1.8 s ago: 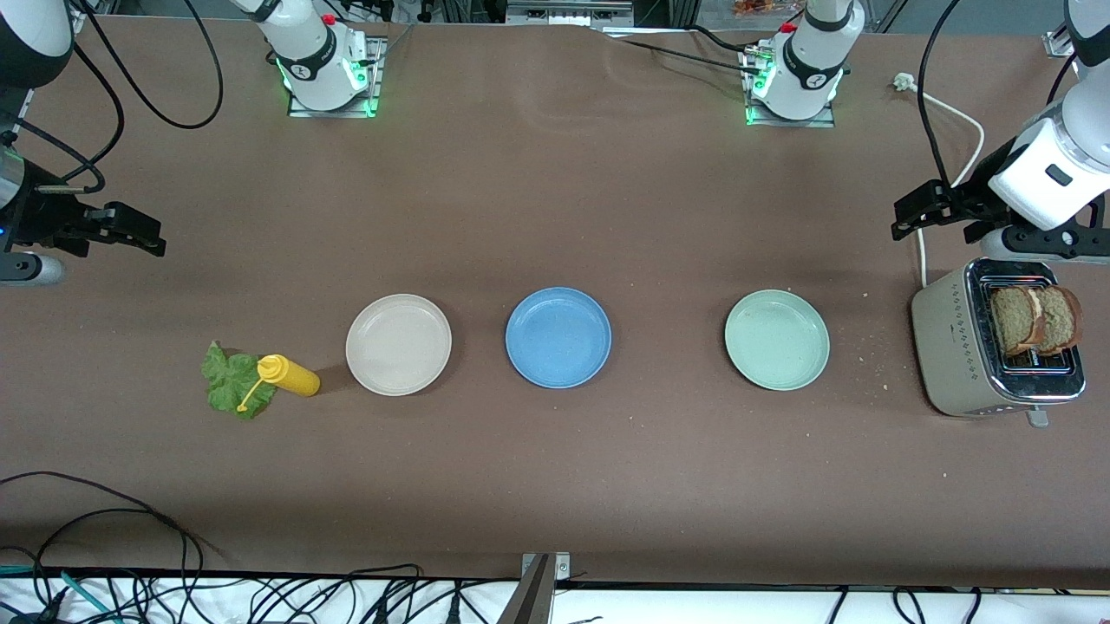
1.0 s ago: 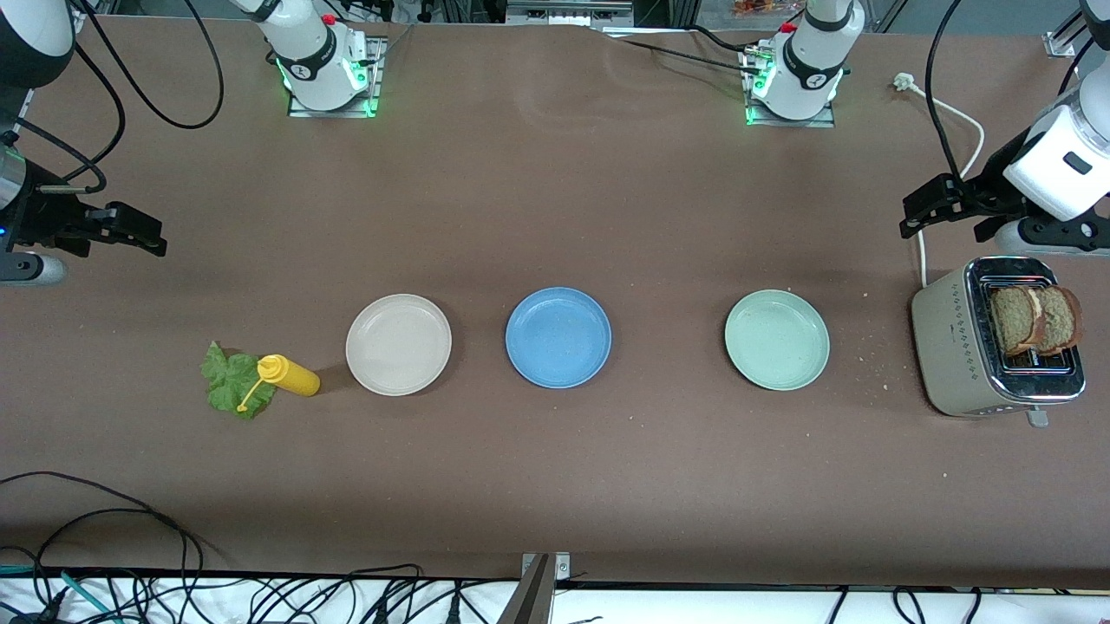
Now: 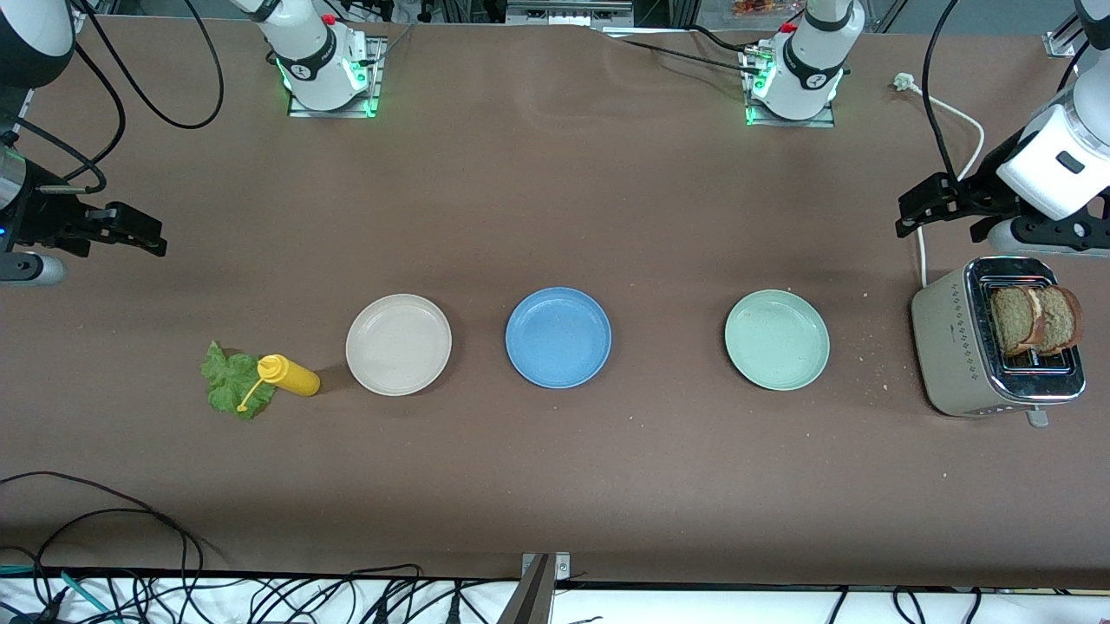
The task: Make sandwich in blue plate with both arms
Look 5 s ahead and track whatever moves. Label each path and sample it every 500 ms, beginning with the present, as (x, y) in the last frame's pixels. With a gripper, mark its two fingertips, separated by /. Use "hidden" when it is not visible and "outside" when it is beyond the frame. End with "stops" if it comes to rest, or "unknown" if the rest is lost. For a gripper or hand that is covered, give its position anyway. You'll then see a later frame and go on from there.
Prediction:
robot's left gripper: (897, 229)/(965, 234) (899, 228)/(967, 232) (910, 230)/(978, 233) (913, 230)/(981, 233) (916, 231)/(983, 233) (916, 231)/(983, 233) (916, 231)/(983, 233) (915, 231)/(982, 233) (914, 230)/(981, 233) (909, 232)/(975, 234) (957, 251)/(1024, 245)

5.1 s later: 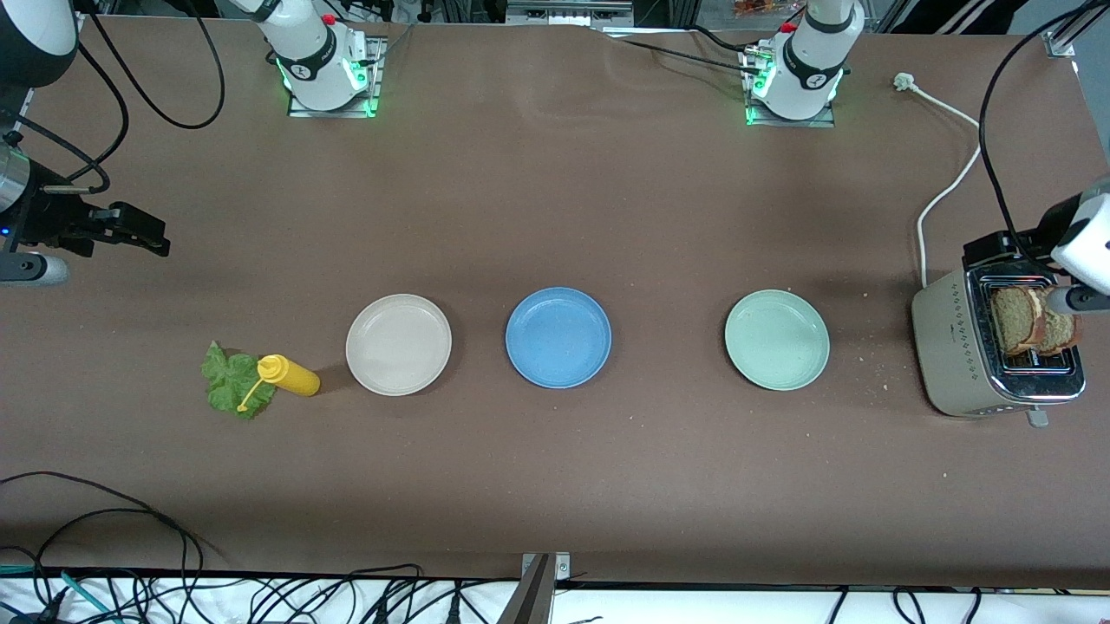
slice of brown bread: (1015, 324) (1015, 324) (1015, 322) (1016, 321) (1017, 316) (978, 287) (787, 264) (698, 288) (610, 313) (553, 330) (558, 334)
robot's left gripper: (963, 261)/(1030, 257) (1003, 302)/(1066, 305) (993, 311)/(1048, 316) (1002, 312)/(1018, 314) (1024, 305)/(1033, 306) (996, 269)/(1003, 272) (809, 252)/(813, 256) (639, 292)/(642, 295) (578, 324)/(581, 326) (565, 321)/(572, 325) (596, 332)/(620, 353)

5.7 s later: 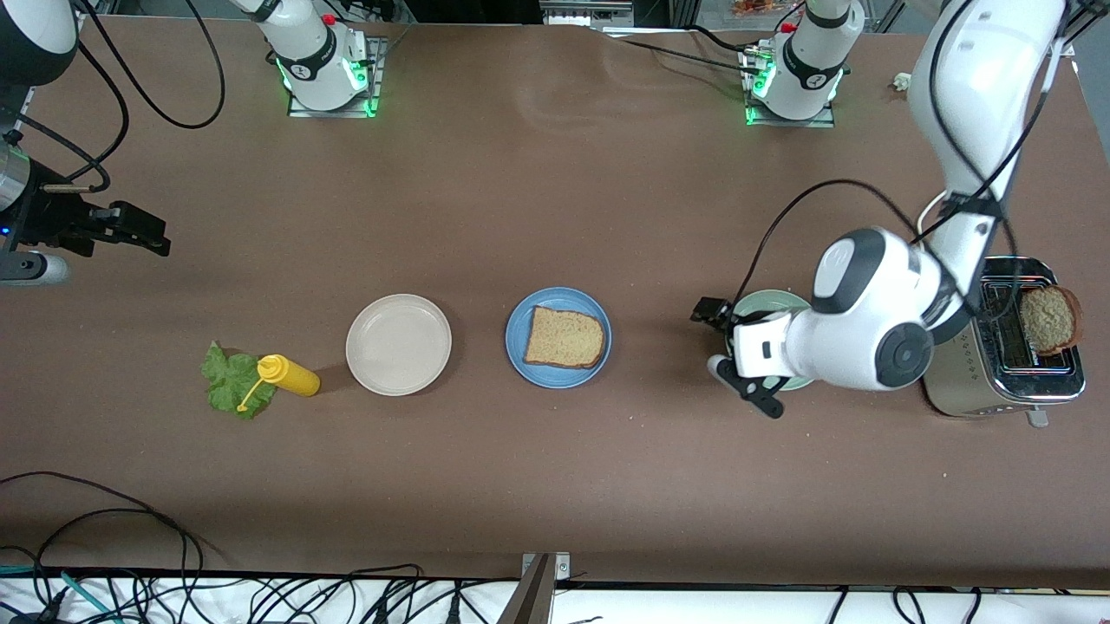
green lettuce leaf: (236, 381) (236, 381) (236, 381) (236, 381) (236, 381) (236, 381) (236, 381) (236, 381) (231, 378) (215, 360) (192, 333)
robot's left gripper: (694, 313)/(729, 344) (814, 263)/(873, 290) (877, 233)/(947, 247) (873, 228)/(943, 239) stops
robot's right gripper: (93, 250)/(163, 250) (90, 250)/(159, 251) (94, 261)/(162, 262) (104, 275)/(170, 275) (146, 322)/(206, 316) (142, 349)/(197, 341) (174, 371)/(222, 363) (197, 388)/(243, 380) (218, 394)/(241, 388) (212, 374)/(217, 373) (189, 349)/(193, 348)

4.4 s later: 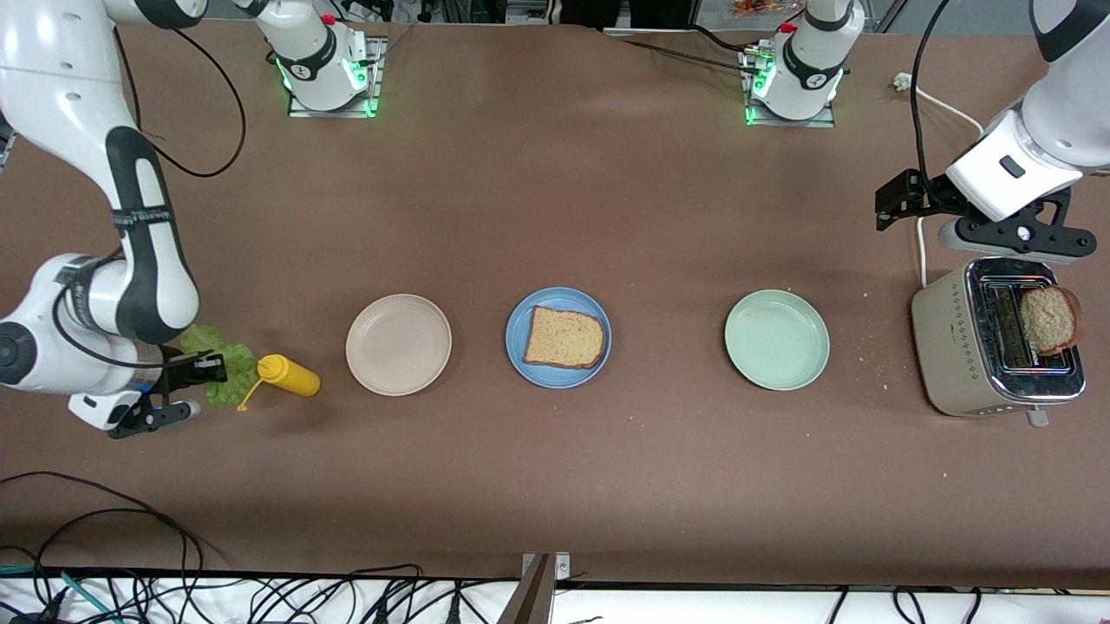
green lettuce leaf: (219, 364) (195, 338) (198, 315) (282, 319) (373, 332) (466, 341) (535, 338) (559, 341) (562, 347) stops
robot's right gripper: (215, 377)/(220, 376) (193, 354)/(197, 353) (178, 325)/(182, 324) (259, 328)/(263, 327) (370, 348)/(375, 348) (463, 350)/(467, 351) (527, 341)/(530, 343) (550, 347)/(553, 348) (546, 343)/(560, 351) (528, 338)/(570, 358) (474, 346)/(521, 361)

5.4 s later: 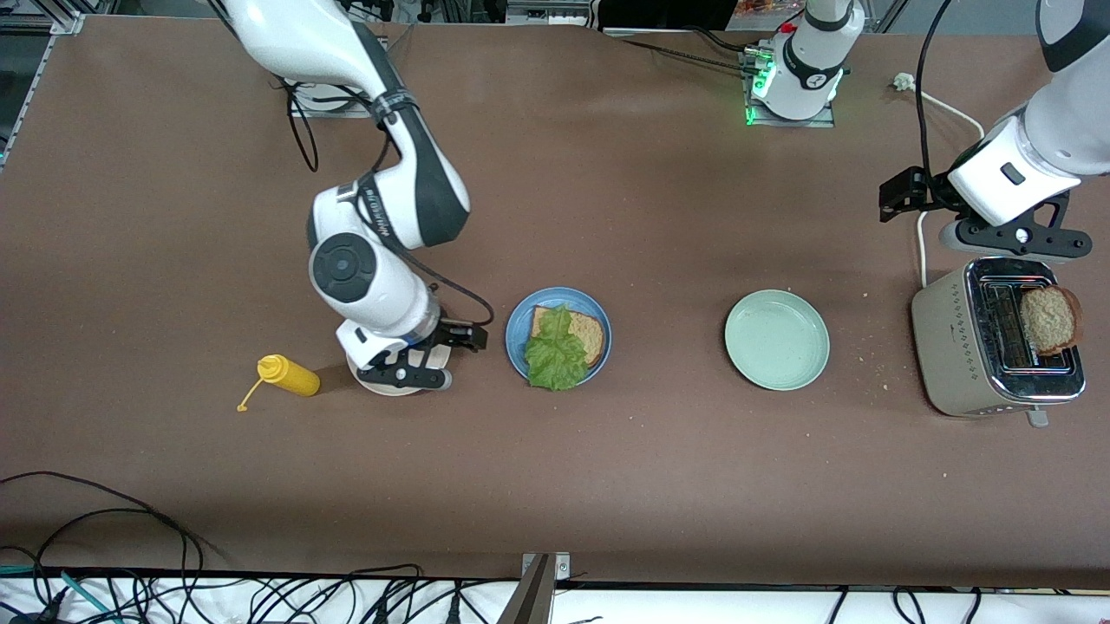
robot's left gripper: (882, 214)/(950, 223) (903, 225)/(969, 230) stops
robot's right gripper: (419, 342)/(470, 346) (332, 346)/(382, 326) (252, 352)/(291, 316) (197, 350)/(223, 303) (204, 361)/(215, 313) (246, 371)/(250, 324) (281, 373)/(283, 327) (299, 377)/(301, 332) (293, 391)/(297, 345) (305, 403)/(311, 358) (320, 403)/(324, 369)

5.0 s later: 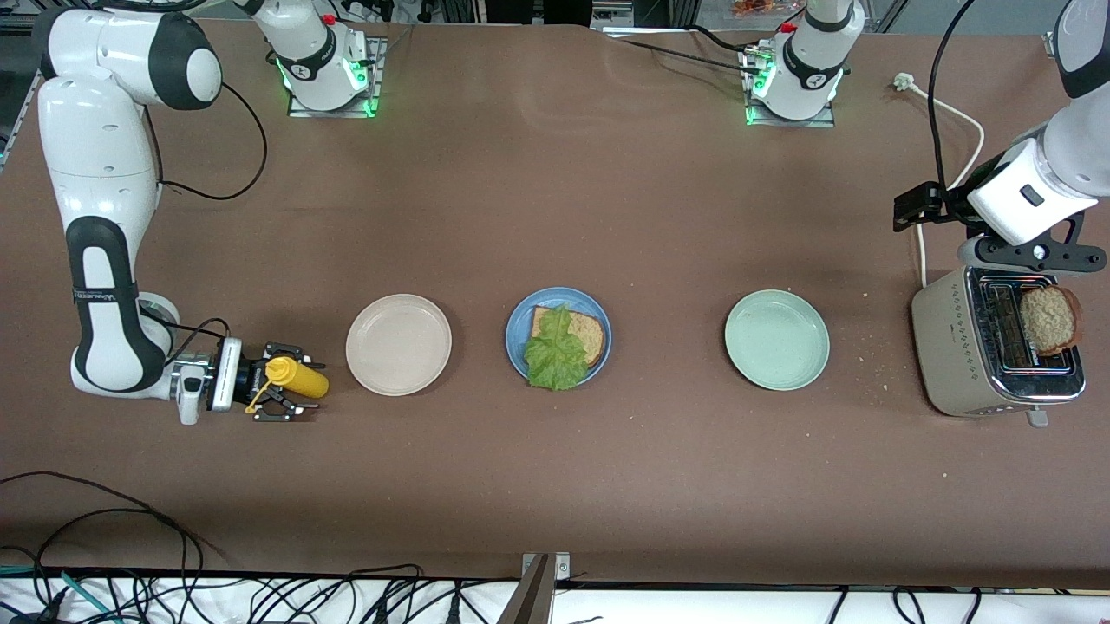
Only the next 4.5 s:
yellow mustard bottle: (297, 376) (298, 387) (309, 394) (347, 383) (396, 348) (428, 323) (447, 309) (458, 310) (457, 312) (431, 326)
robot's right gripper: (318, 404)/(323, 366) (324, 406)/(327, 384) (314, 404)/(318, 384) (335, 384)/(340, 370) (340, 343)/(346, 328) (386, 320)/(392, 305) (412, 316)/(415, 302) (420, 316)/(422, 302) (418, 317)/(420, 304) (398, 326)/(403, 312)

